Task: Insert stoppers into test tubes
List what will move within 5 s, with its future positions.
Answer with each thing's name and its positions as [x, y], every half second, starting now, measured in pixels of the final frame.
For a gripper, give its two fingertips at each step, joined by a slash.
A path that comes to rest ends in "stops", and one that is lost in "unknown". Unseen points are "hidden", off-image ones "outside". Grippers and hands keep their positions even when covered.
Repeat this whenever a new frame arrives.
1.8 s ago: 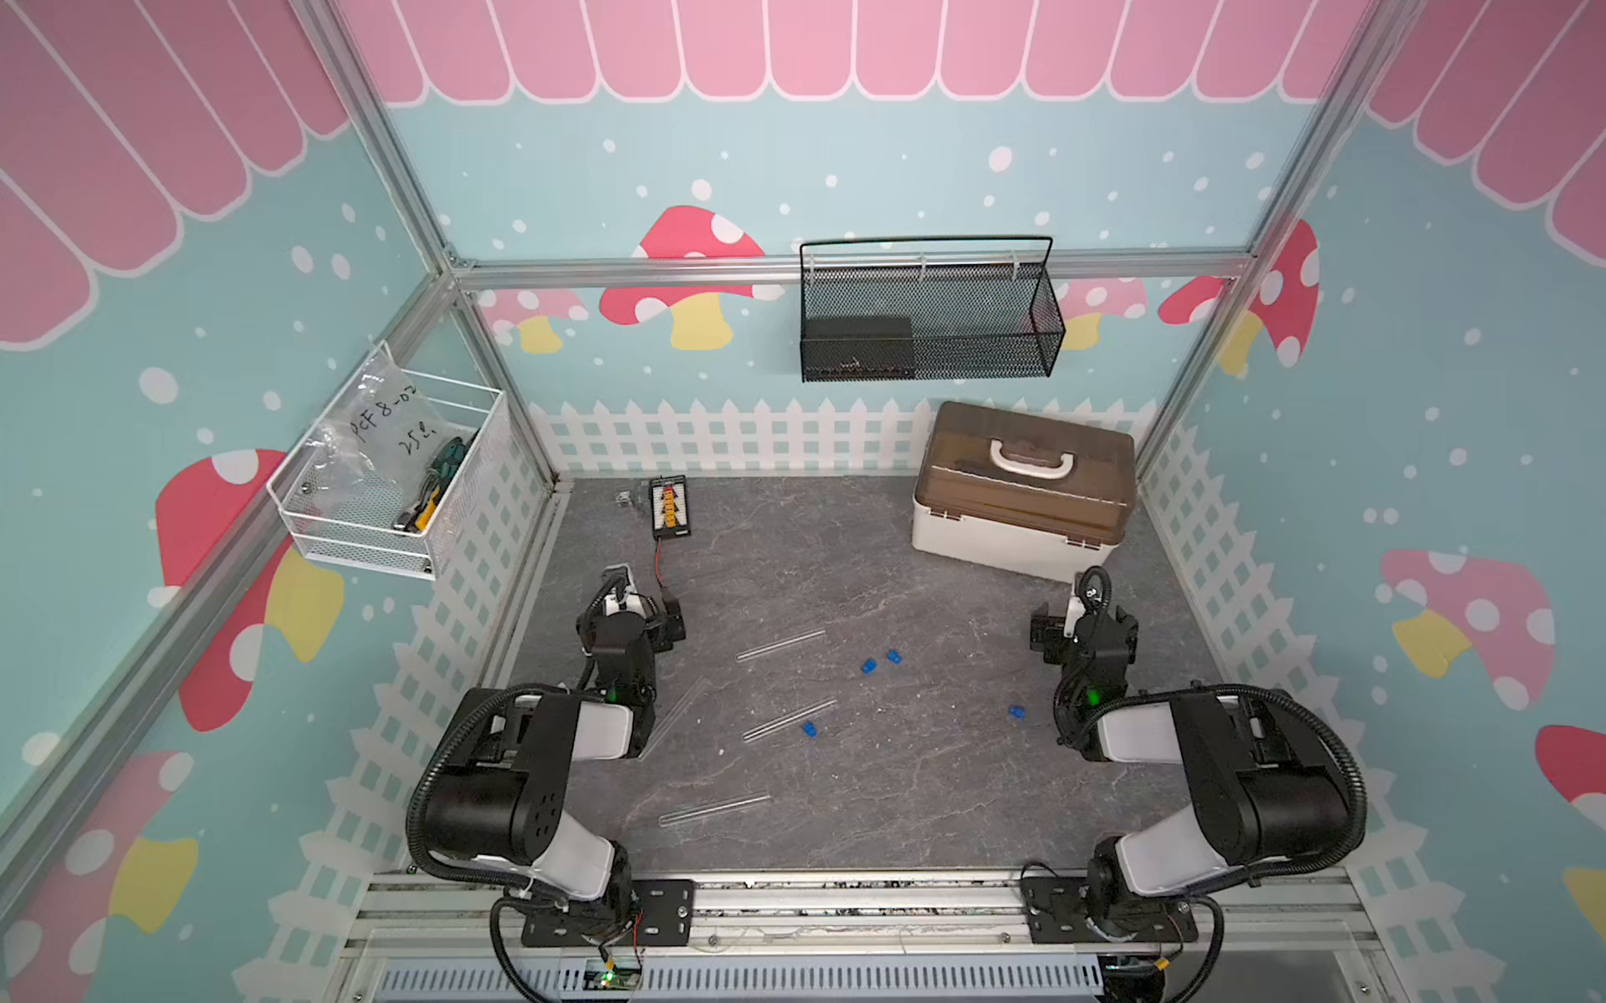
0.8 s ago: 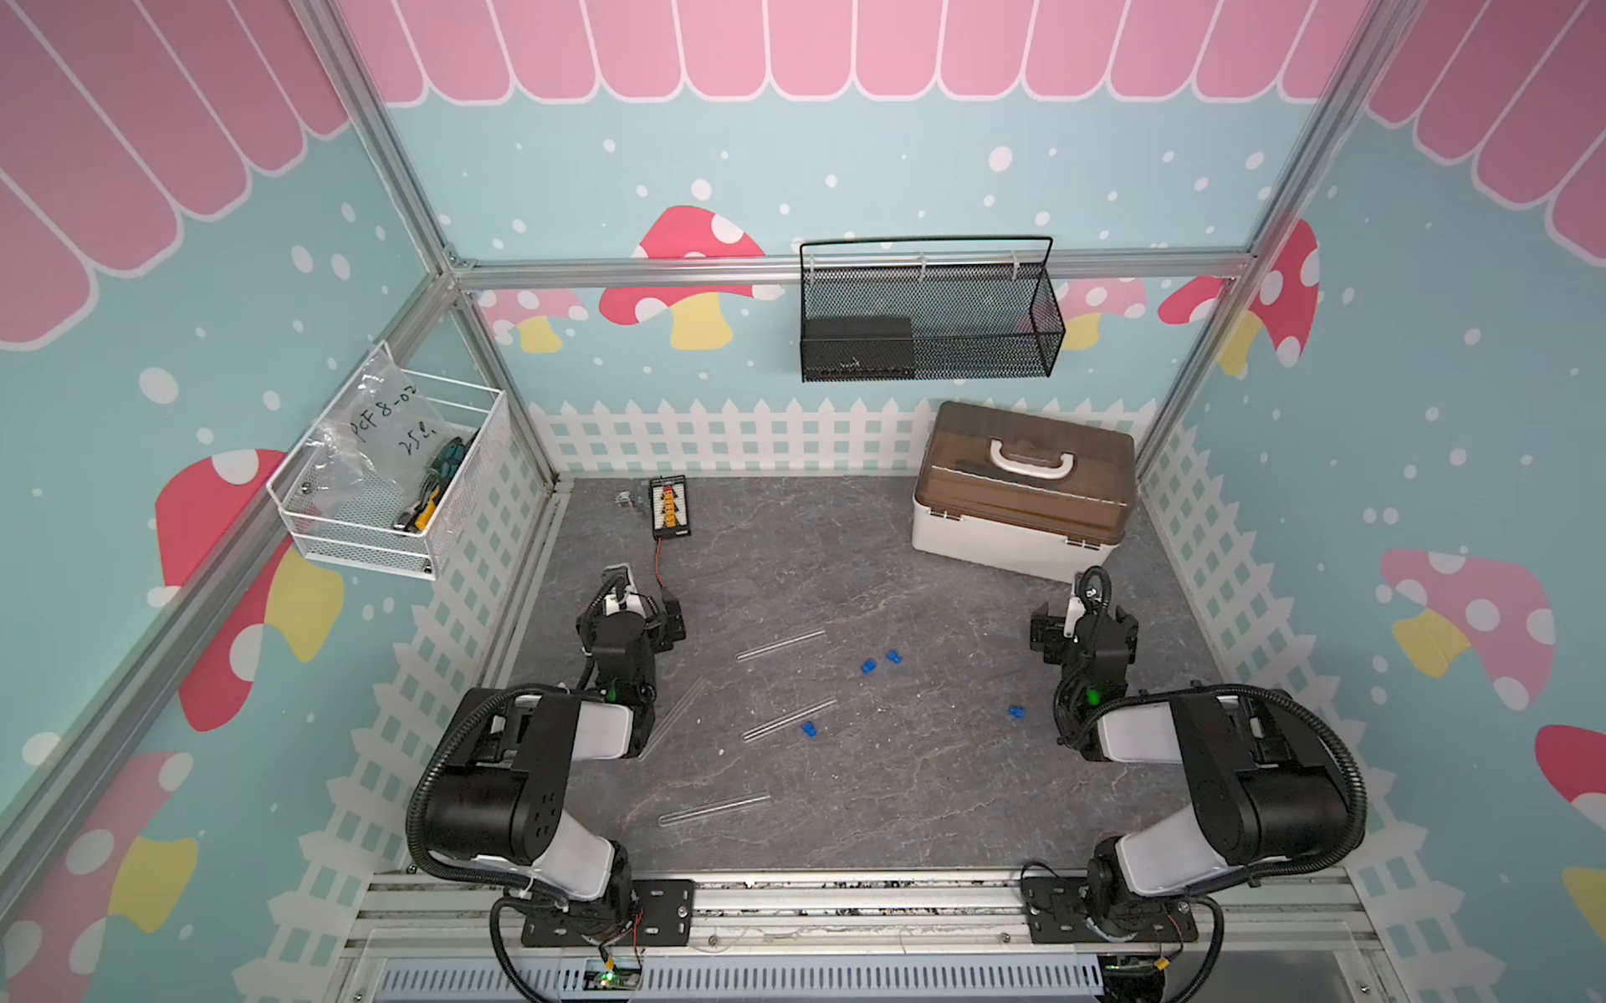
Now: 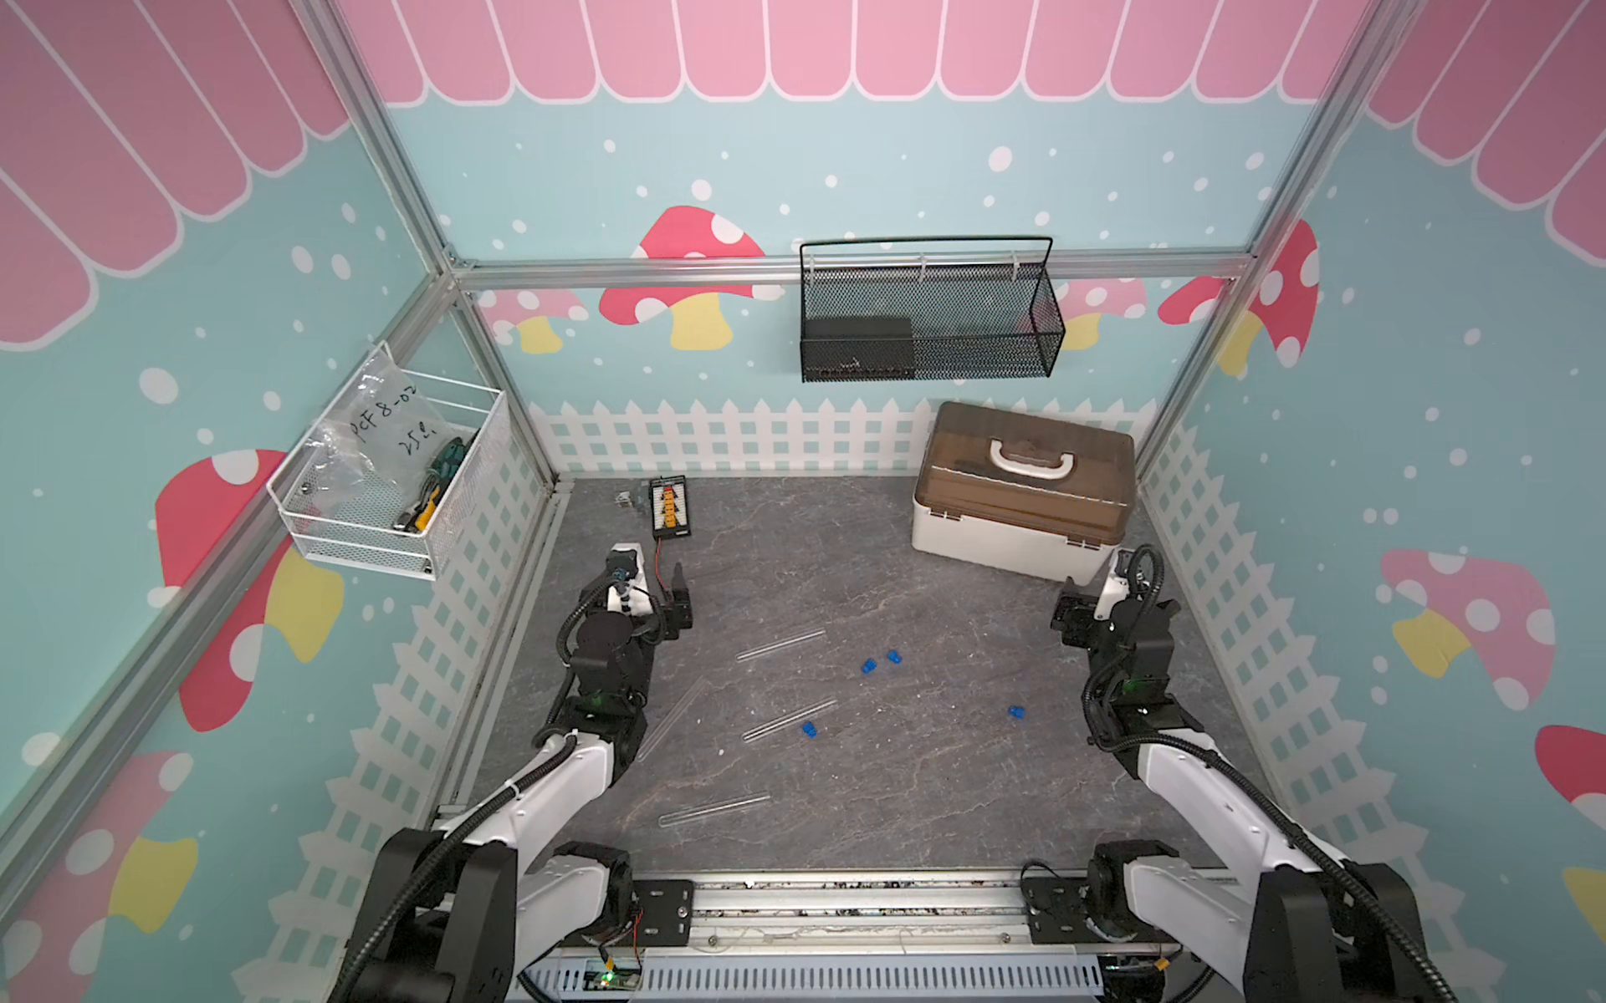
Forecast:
clear test tube: [790, 720] [790, 720] [790, 720] hidden hidden hidden [790, 720] [793, 718] [793, 693] [803, 679] [806, 675]
robot's left gripper: [615, 567]/[677, 566] [717, 589]/[762, 625] [763, 671]/[776, 724] [777, 702]/[781, 743] [780, 706]/[785, 736] [780, 706]/[785, 727] [781, 714]/[784, 730] [781, 716]/[783, 724] [779, 695]/[781, 702] [798, 679]/[800, 687] [804, 674]/[806, 682]
robot's right gripper: [1070, 580]/[1132, 592] [1039, 588]/[1095, 597] [1023, 613]/[1075, 622] [1021, 616]/[1073, 624] [1021, 616]/[1073, 625] [1021, 617]/[1073, 625] [1021, 617]/[1073, 625] [1020, 617]/[1073, 625] [994, 628]/[1040, 635] [891, 657]/[923, 660] [843, 654]/[870, 657]

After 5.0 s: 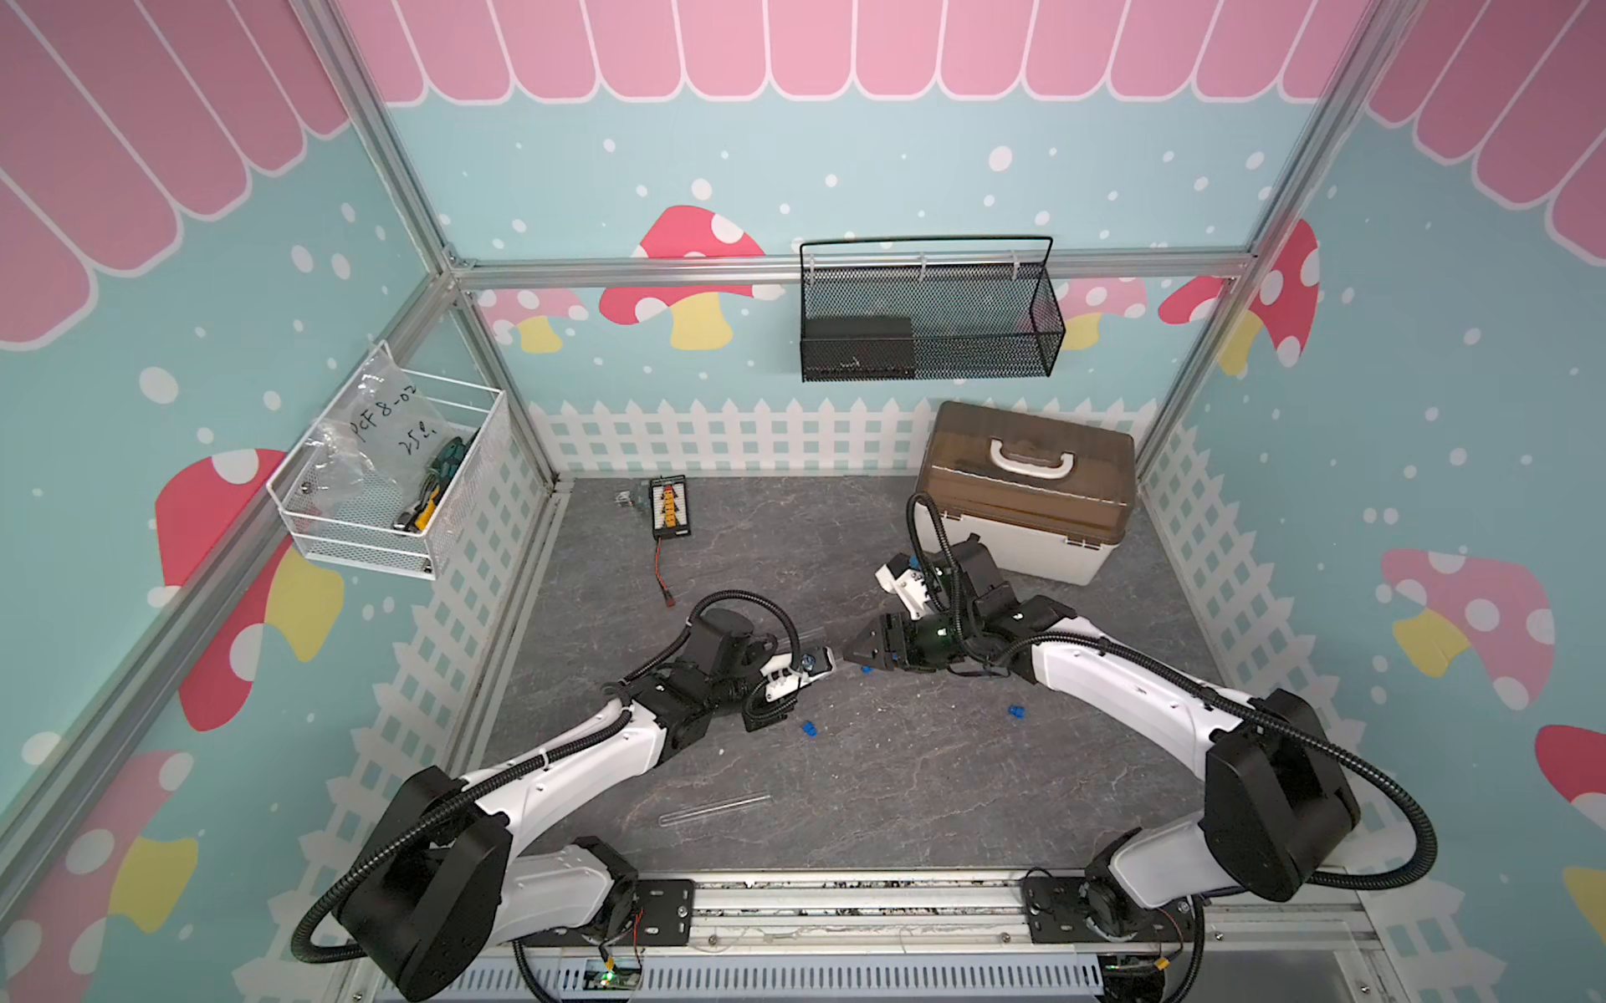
robot's left gripper: [804, 674]/[806, 681] [805, 673]/[807, 680] [804, 672]/[806, 680] [803, 671]/[805, 679] [800, 660]/[807, 685] [803, 662]/[807, 675] [797, 663]/[800, 671] [766, 647]/[771, 655] [754, 637]/[760, 644] [756, 636]/[762, 643] [767, 646]/[771, 654]
robot's right gripper: [845, 654]/[872, 657] [833, 661]/[848, 663] [833, 661]/[842, 663] [833, 661]/[837, 662] [827, 660]/[831, 660] [821, 659]/[824, 660] [819, 647]/[835, 648] [876, 644]/[897, 632] [912, 652]/[931, 639] [940, 657]/[957, 642] [1024, 721]/[1032, 691]

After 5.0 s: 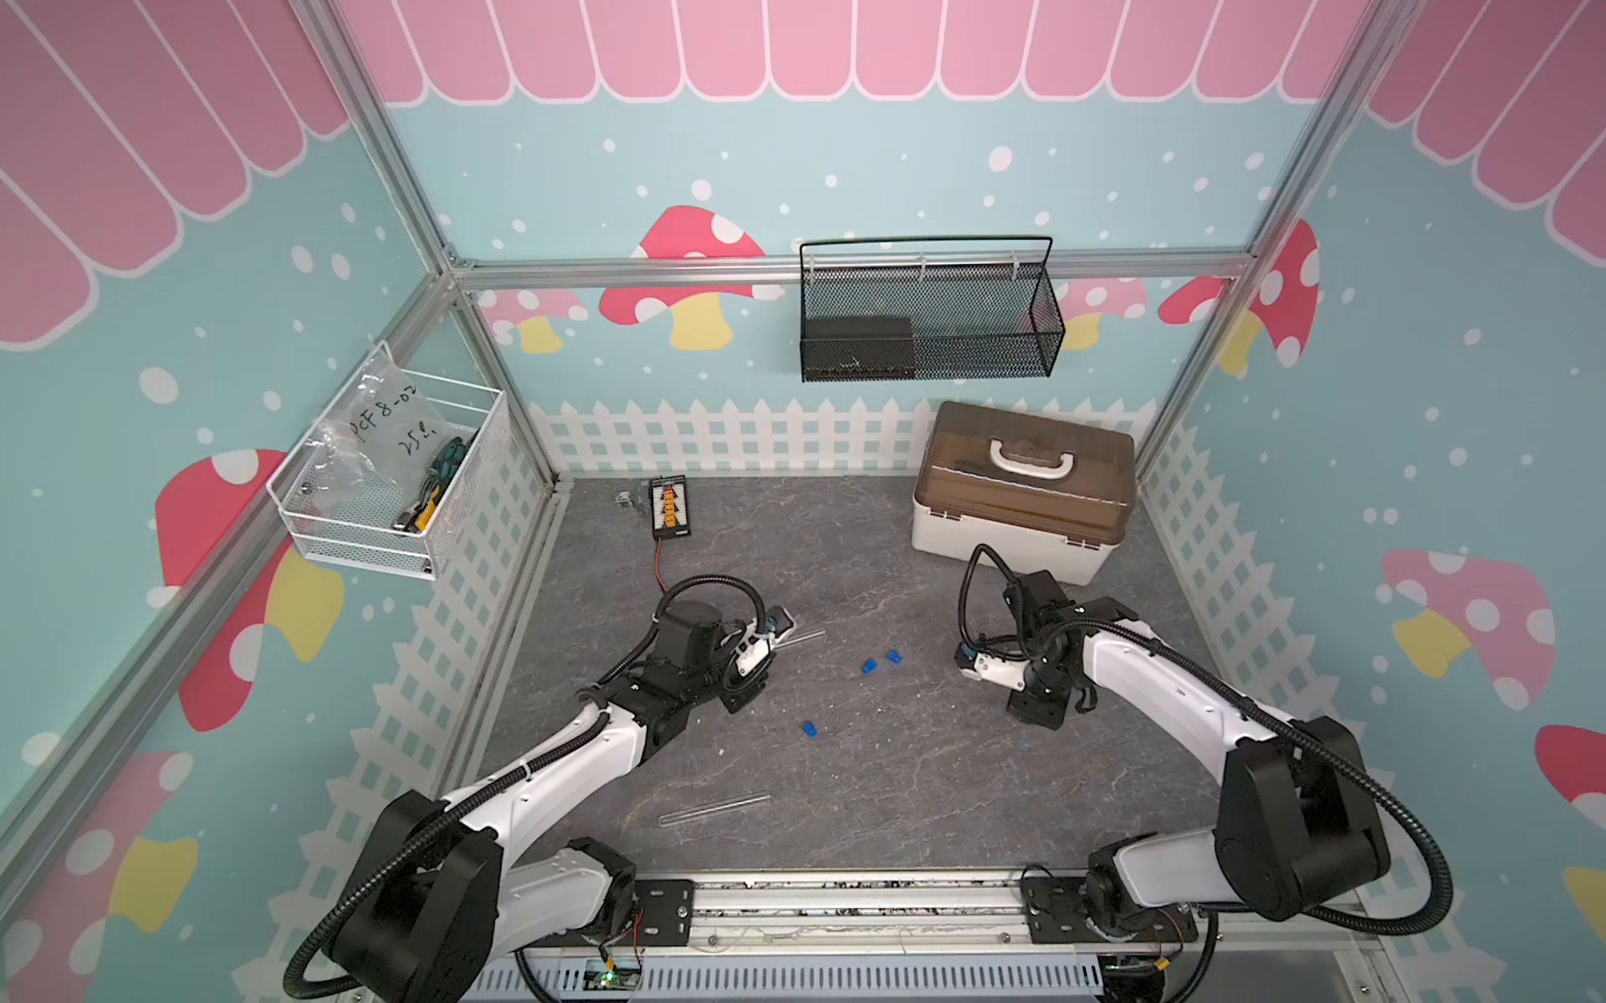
robot's right gripper: [1024, 721]/[1032, 691] [1030, 730]/[1036, 703] [1020, 726]/[1024, 705] [1019, 723]/[1021, 708] [1015, 719]/[1017, 709] [1001, 701]/[1002, 694] [900, 728]/[898, 720] [883, 742]/[881, 735] stops

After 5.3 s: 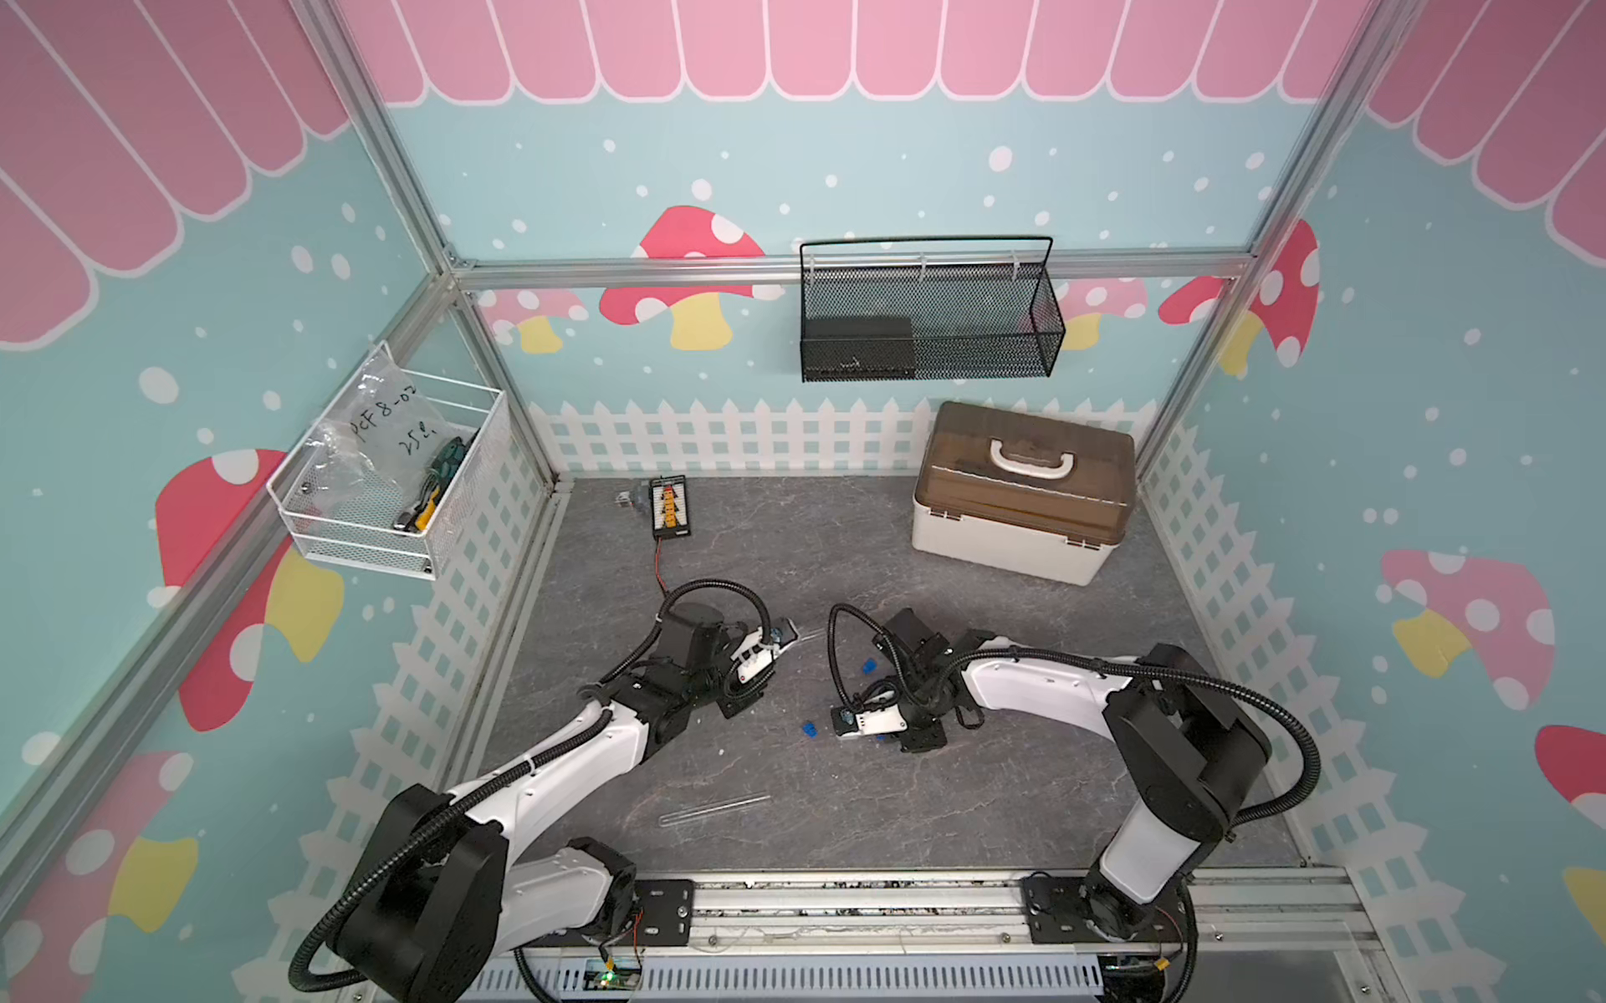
clear test tube: hidden hidden [787, 665] [808, 690] [808, 694] stops
blue stopper: [888, 737] [890, 734] [890, 730] [884, 718] [860, 699] [852, 693] [851, 692] [852, 695] [857, 699] stops
robot's left gripper: [766, 654]/[770, 661] [766, 654]/[770, 661] [782, 676]/[784, 685] [793, 684]/[794, 693] [795, 682]/[795, 691] [796, 683]/[796, 692] [795, 683]/[796, 692] [789, 679]/[789, 688] [799, 676]/[799, 684] [812, 686]/[811, 694] [815, 698]/[816, 707]
robot's right gripper: [889, 740]/[887, 731] [888, 739]/[886, 732] [892, 730]/[890, 723] [883, 722]/[883, 714] [863, 705]/[862, 698] [856, 699]/[856, 693] [853, 699]/[853, 693] [847, 697]/[848, 692] [853, 705]/[854, 701] [861, 708]/[862, 705] [863, 714]/[864, 710]

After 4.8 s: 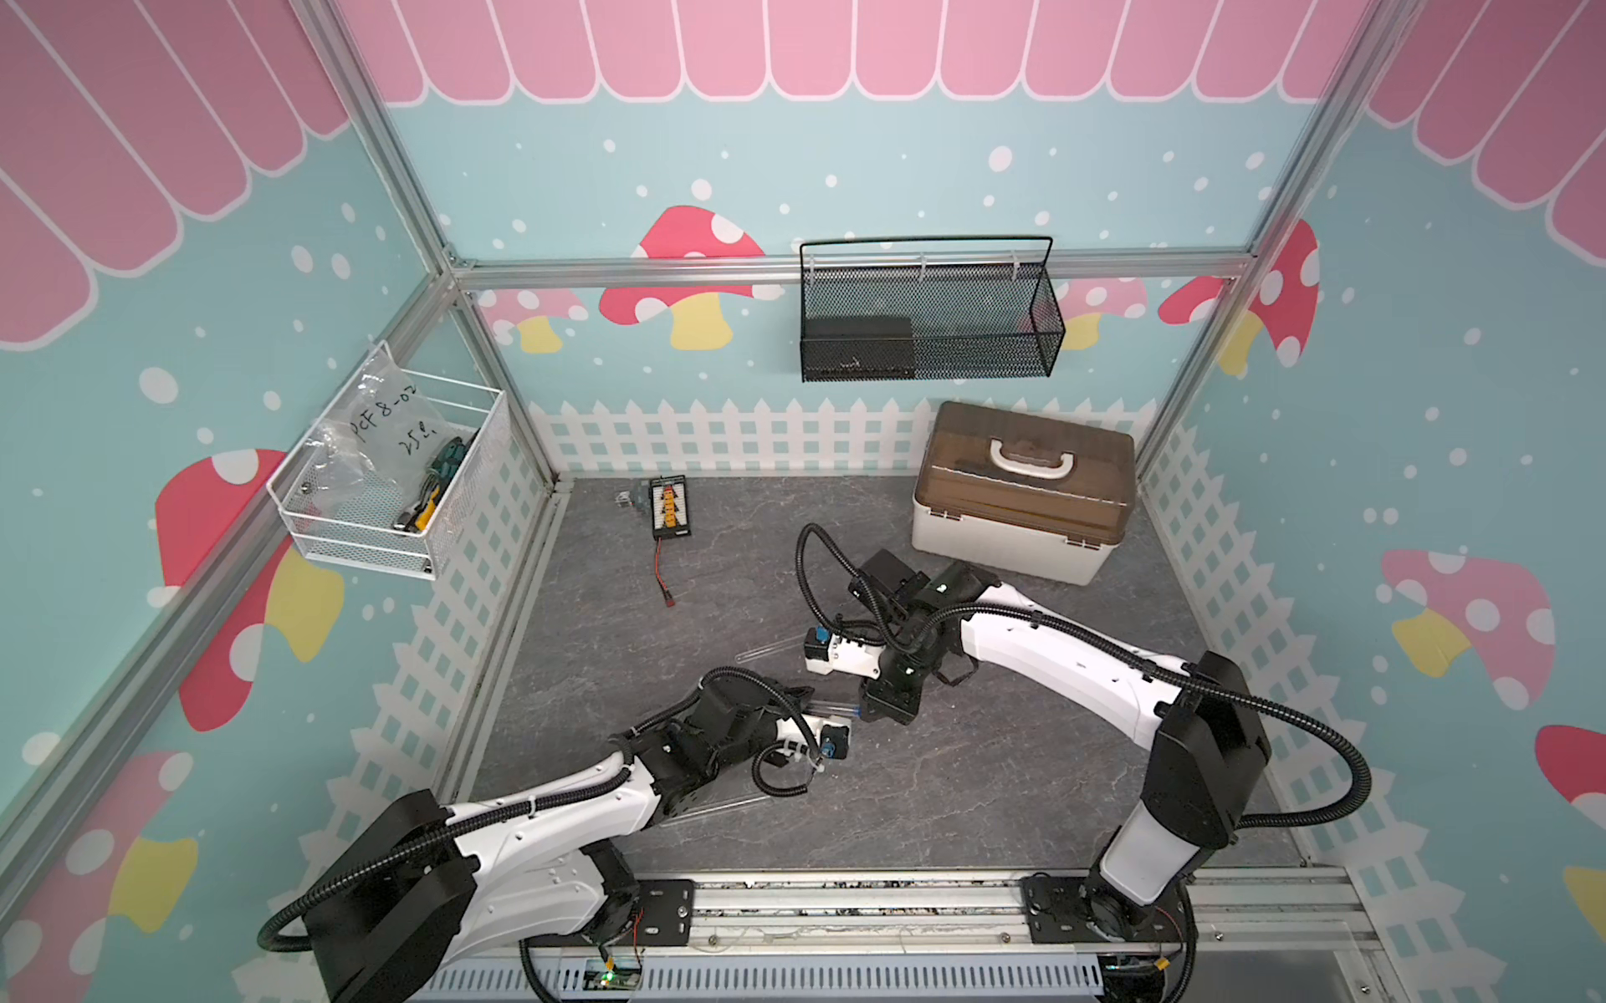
clear test tube: [816, 705] [813, 705] [811, 706] [808, 709] [841, 728] [857, 676] [857, 664] [838, 639] [806, 610] [793, 613] [780, 616]
blue stopper: [863, 710] [861, 710] [857, 711] [856, 717] [886, 745] [895, 656] [891, 642] [871, 619] [842, 593] [832, 597] [822, 600]
robot's left gripper: [815, 695]/[815, 703] [815, 702]/[815, 711] [813, 704]/[813, 713] [809, 698]/[809, 706] [846, 710]/[846, 719] [865, 670]/[869, 679] [866, 683]/[870, 691] [821, 660]/[826, 667] [789, 601]/[792, 608] [770, 617]/[772, 624] [770, 616]/[772, 623]
robot's right gripper: [863, 714]/[864, 710] [861, 712]/[861, 708] [858, 714]/[859, 710] [853, 720]/[854, 716] [830, 652]/[838, 624] [934, 590]/[959, 582] [941, 616]/[965, 614] [941, 630]/[965, 628] stops

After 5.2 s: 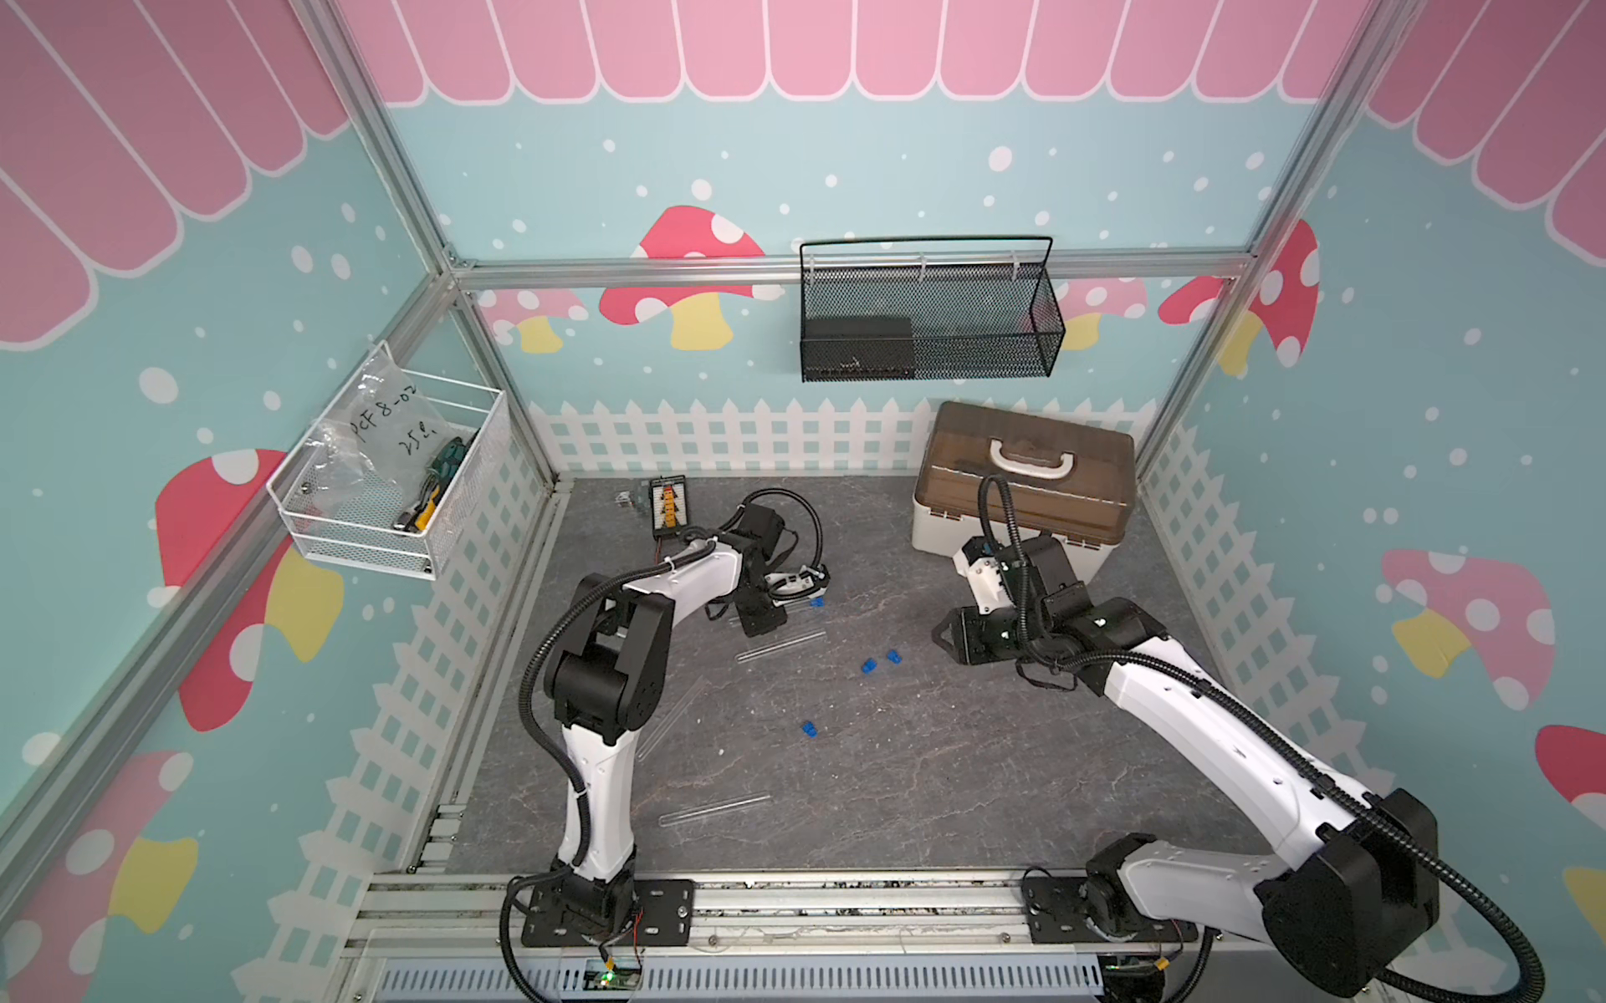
clear test tube: [783, 644] [783, 644] [783, 644] [783, 644] [783, 644] [783, 644] [783, 644] [783, 645] [783, 647] [796, 653] [812, 661]
robot's left gripper: [769, 615]/[772, 624] [769, 614]/[772, 624] [772, 605]/[778, 619] [779, 606]/[784, 623] [785, 629]/[790, 646] [788, 632]/[793, 649] [784, 639]/[789, 655] [785, 639]/[789, 651] [784, 641]/[786, 651] [800, 648]/[802, 657] [829, 649]/[830, 657]
robot's right gripper: [934, 635]/[956, 632] [935, 635]/[955, 633] [933, 636]/[954, 634] [933, 640]/[954, 637] [933, 640]/[954, 637] [933, 641]/[954, 638] [932, 643]/[952, 640] [931, 643]/[952, 640] [933, 645]/[953, 642] [920, 646]/[942, 646] [881, 635]/[903, 639]

